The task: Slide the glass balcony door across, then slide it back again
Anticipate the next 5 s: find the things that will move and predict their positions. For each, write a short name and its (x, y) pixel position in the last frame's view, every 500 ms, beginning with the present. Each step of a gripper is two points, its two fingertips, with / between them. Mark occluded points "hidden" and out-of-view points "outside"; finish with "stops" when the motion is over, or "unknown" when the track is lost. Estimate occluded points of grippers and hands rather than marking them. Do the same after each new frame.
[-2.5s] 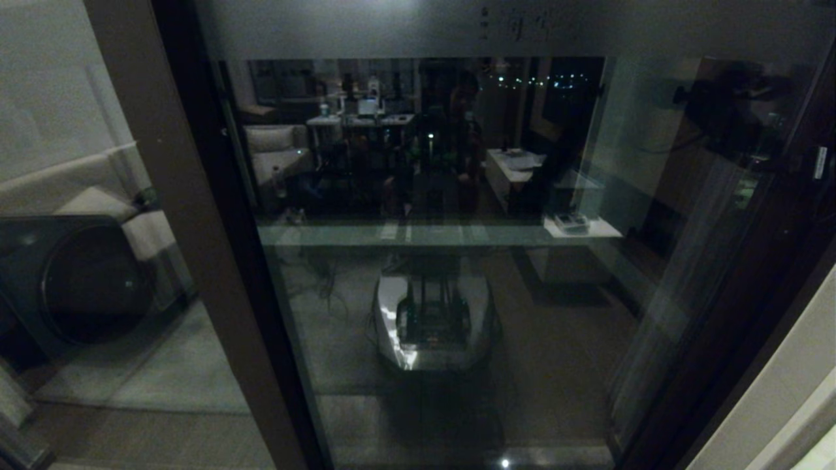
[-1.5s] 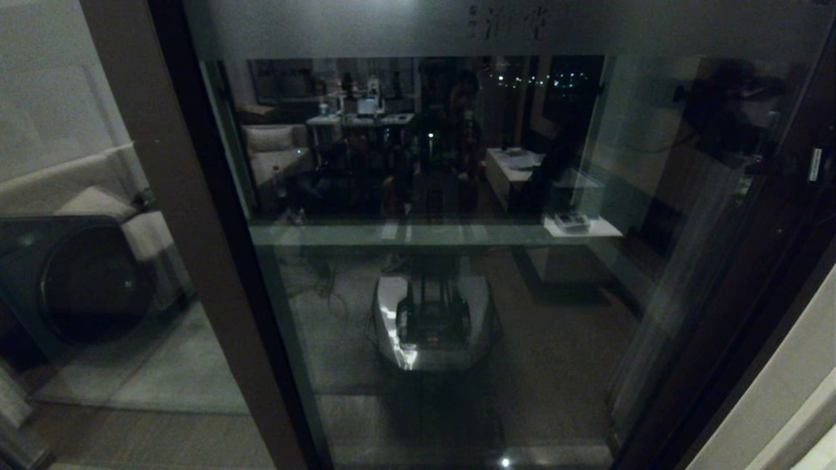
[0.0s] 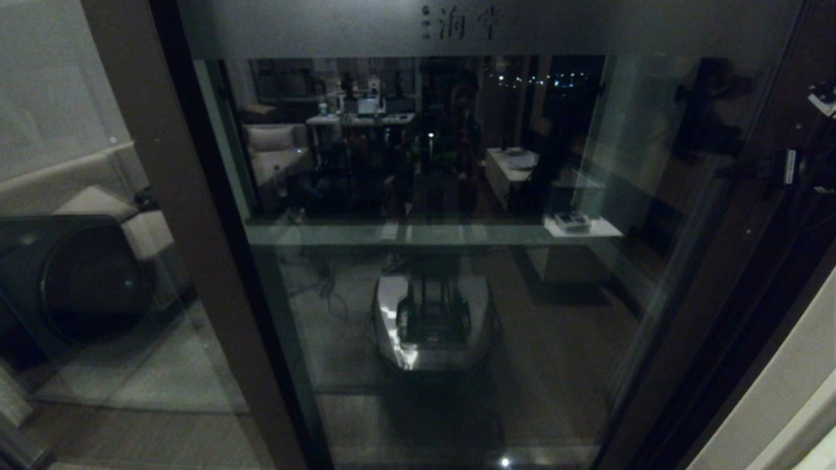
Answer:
sliding glass door: (468, 225) (468, 225) (468, 225) (468, 225) (468, 225) (468, 225) (468, 225) (467, 225) (464, 225) (458, 225) (447, 225)
right gripper: (722, 170)/(726, 174) (702, 173)/(706, 177) (713, 176)/(717, 180) (754, 172)/(758, 176) outside outside outside (773, 163)/(777, 167) (771, 164)/(775, 168) (763, 163)/(767, 167) (754, 162)/(758, 166)

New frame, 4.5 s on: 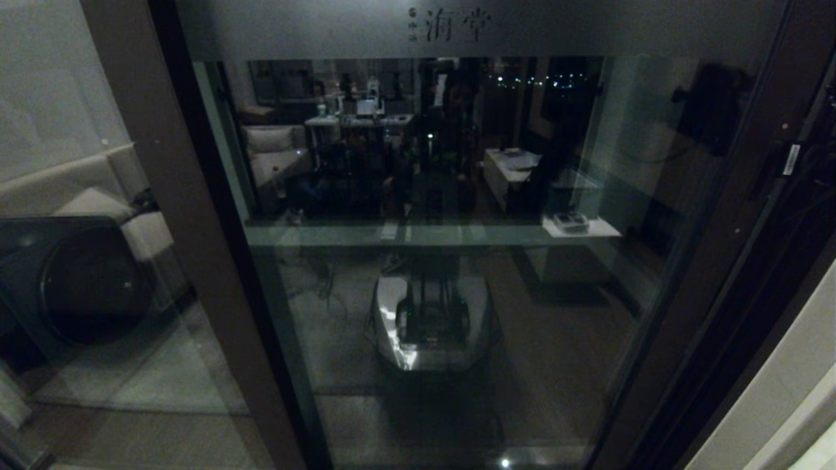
sliding glass door: (457, 225) (446, 225) (428, 225) (407, 225) (388, 225) (375, 225) (362, 225) (348, 225) (336, 225) stops
right gripper: (763, 163)/(767, 167) (753, 162)/(756, 166) (735, 161)/(739, 164) (711, 161)/(715, 165) (689, 162)/(693, 166) (676, 164)/(680, 168) (661, 165)/(665, 169) (644, 166)/(648, 169) (632, 165)/(635, 169) (627, 165)/(631, 169) (630, 155)/(634, 159)

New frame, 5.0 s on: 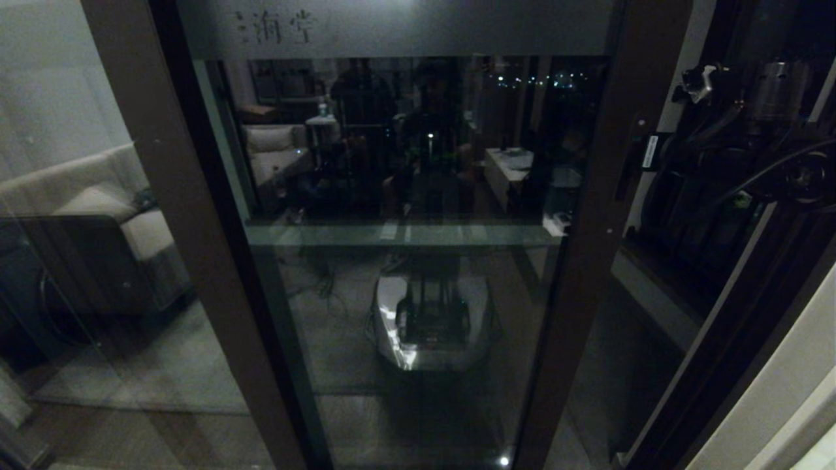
sliding glass door: (332, 225) (326, 225) (306, 225) (286, 226) (270, 226) (257, 227) (241, 228) (230, 228) stops
right gripper: (630, 155)/(634, 159) (625, 146)/(629, 149) (596, 151)/(600, 155) (566, 157)/(570, 161) (542, 164)/(546, 168) (522, 170)/(526, 174) (497, 181)/(501, 185) (481, 195)/(485, 199) (499, 211)/(503, 215) (545, 223)/(549, 227) outside

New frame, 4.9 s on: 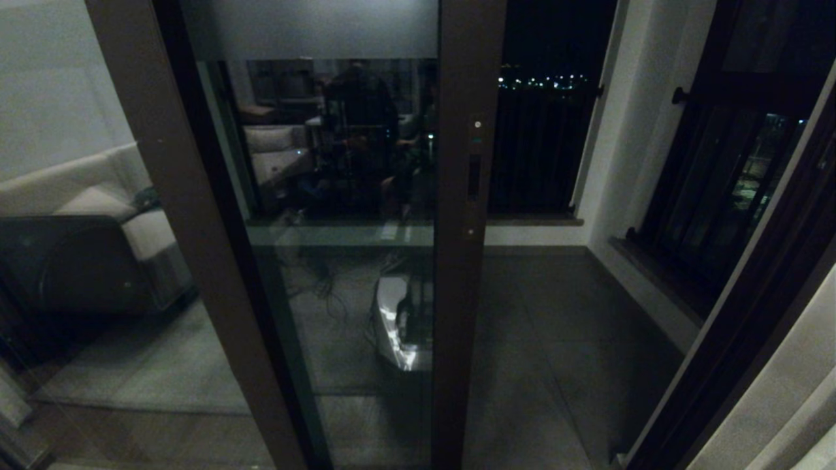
left gripper: outside outside outside outside outside outside outside (381, 133)/(374, 131) (432, 150)/(425, 148) (492, 170)/(485, 167) (508, 181)/(502, 178)

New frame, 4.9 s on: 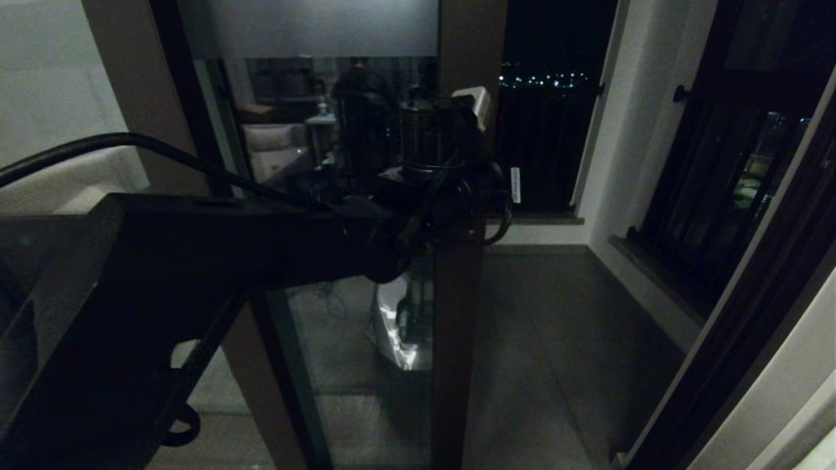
sliding glass door: (227, 228) (227, 228) (227, 228) (227, 228) (225, 228) (220, 229) (209, 230) (200, 231) (191, 231) (181, 231) (173, 232)
left gripper: (509, 178)/(503, 175) (505, 190)/(499, 187) (501, 199)/(495, 197) (498, 202)/(491, 200) (495, 202)/(488, 199) (486, 196)/(480, 193) (471, 185)/(464, 183) (455, 178)/(448, 176) (438, 172)/(431, 169) (421, 165)/(414, 162) (406, 160)/(399, 157)

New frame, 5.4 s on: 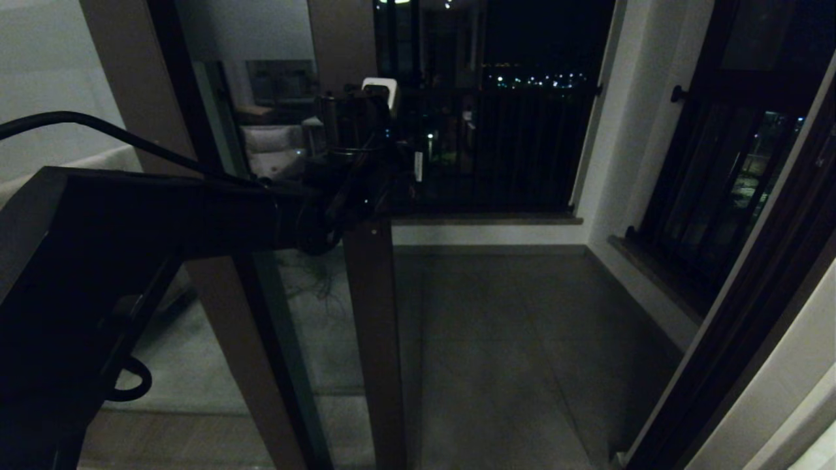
sliding glass door: (167, 232) (156, 234) (146, 234) (143, 234) (139, 235) (130, 235) (127, 235) (126, 235) (125, 235) stops
left gripper: (396, 158)/(389, 155) (375, 154)/(368, 152) (355, 149)/(349, 146) (350, 148)/(343, 146) (341, 146)/(335, 144) (323, 146)/(317, 143) (317, 144)/(311, 141) (314, 146)/(308, 144) (312, 148)/(306, 145) (307, 147)/(300, 145) (298, 146)/(291, 144)

